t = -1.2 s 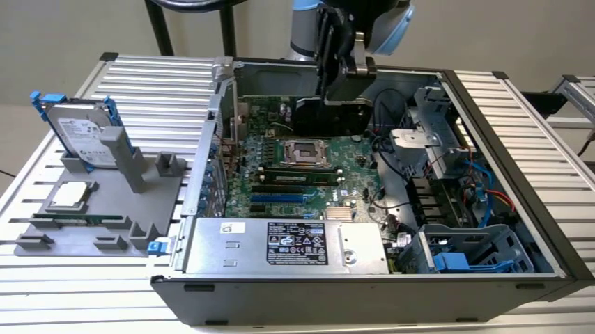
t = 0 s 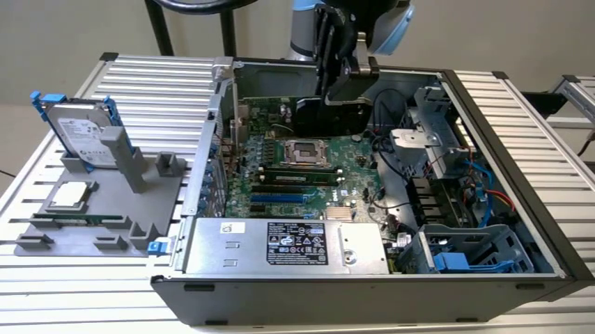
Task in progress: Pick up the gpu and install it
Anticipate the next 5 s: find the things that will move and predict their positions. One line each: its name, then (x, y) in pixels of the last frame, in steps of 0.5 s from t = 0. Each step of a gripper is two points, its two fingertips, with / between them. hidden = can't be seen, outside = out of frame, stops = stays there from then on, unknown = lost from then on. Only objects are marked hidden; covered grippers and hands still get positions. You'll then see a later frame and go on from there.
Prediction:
graphics card with black cooler: (307, 117) (307, 118) (306, 119) (306, 121) (306, 122) (306, 124) (305, 127) stops
gripper: (325, 112)/(325, 112) (325, 114)/(325, 114) (324, 117)/(324, 117) (324, 118)/(324, 118) (324, 119)/(324, 119) (324, 120)/(324, 120) (323, 123)/(323, 123) (323, 125)/(323, 125) stops

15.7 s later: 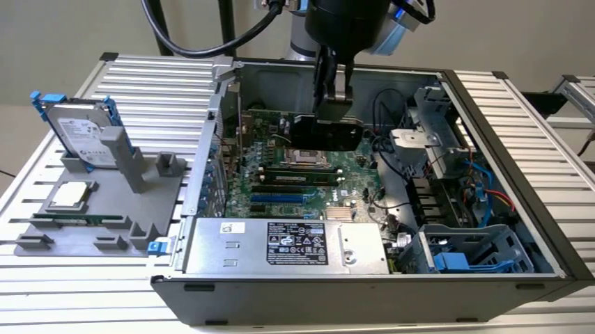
graphics card with black cooler: (303, 131) (302, 135) (300, 139) (299, 143) (297, 147) (296, 151) (295, 154) (293, 156) stops
gripper: (320, 128)/(320, 128) (319, 131)/(319, 131) (318, 136)/(318, 136) (315, 141)/(315, 141) (313, 145)/(313, 145) (312, 148)/(312, 148) (310, 151)/(310, 151) (308, 154)/(308, 154) stops

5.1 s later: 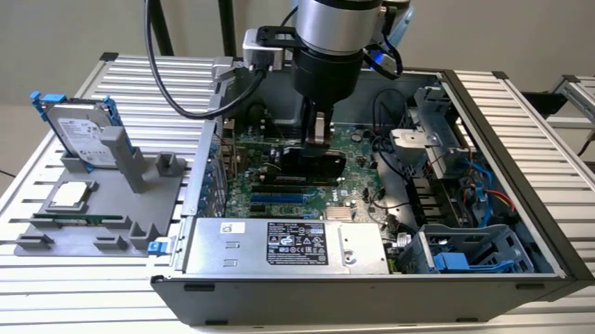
graphics card with black cooler: (291, 161) (290, 162) (290, 163) (289, 165) (288, 167) (287, 170) (285, 172) (283, 173) (281, 175) stops
gripper: (307, 158)/(307, 158) (307, 159)/(307, 159) (307, 161)/(307, 161) (306, 163)/(306, 163) (305, 166)/(305, 166) (303, 168)/(303, 168) (301, 170)/(301, 170) (298, 172)/(298, 172) stops

